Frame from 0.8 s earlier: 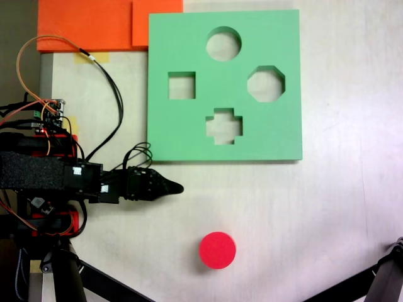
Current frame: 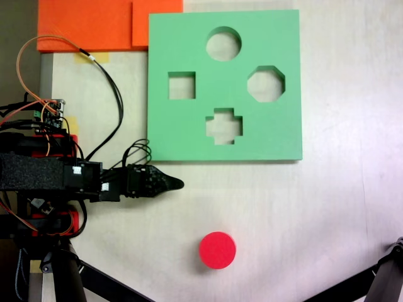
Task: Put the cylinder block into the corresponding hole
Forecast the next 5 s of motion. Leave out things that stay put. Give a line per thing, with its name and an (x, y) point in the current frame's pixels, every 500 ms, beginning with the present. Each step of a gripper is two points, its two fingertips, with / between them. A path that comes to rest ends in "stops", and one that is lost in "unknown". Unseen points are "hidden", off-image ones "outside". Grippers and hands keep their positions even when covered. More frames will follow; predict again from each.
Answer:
red cylinder block: (217, 250) (217, 250) (217, 250) (217, 250) (217, 250) (222, 249) (228, 245) (234, 239) (233, 237) (237, 206) (221, 113)
gripper: (180, 183)/(153, 183) (193, 193)/(179, 181) (181, 230)/(183, 202) (177, 254)/(183, 215) (206, 271)/(210, 225) (230, 275)/(235, 230) (245, 259)/(246, 229) (247, 255)/(248, 227) (248, 253)/(248, 225) (243, 232)/(251, 204) (236, 107)/(226, 91)

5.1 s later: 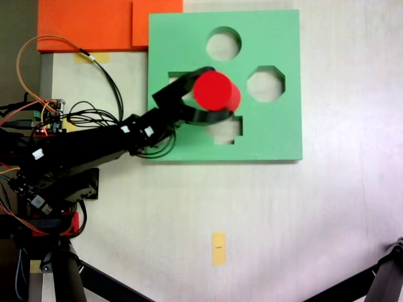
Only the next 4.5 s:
red cylinder block: (217, 92) (219, 69) (221, 46) (222, 29) (223, 34) (224, 39) stops
gripper: (232, 89)/(218, 76) (233, 28)/(212, 27) (239, 25)/(217, 27) (244, 24)/(221, 26) (245, 28)/(221, 31) (243, 37)/(214, 41) (203, 76)/(190, 70) (214, 174)/(195, 173) (179, 183)/(154, 183) (179, 183)/(153, 183)

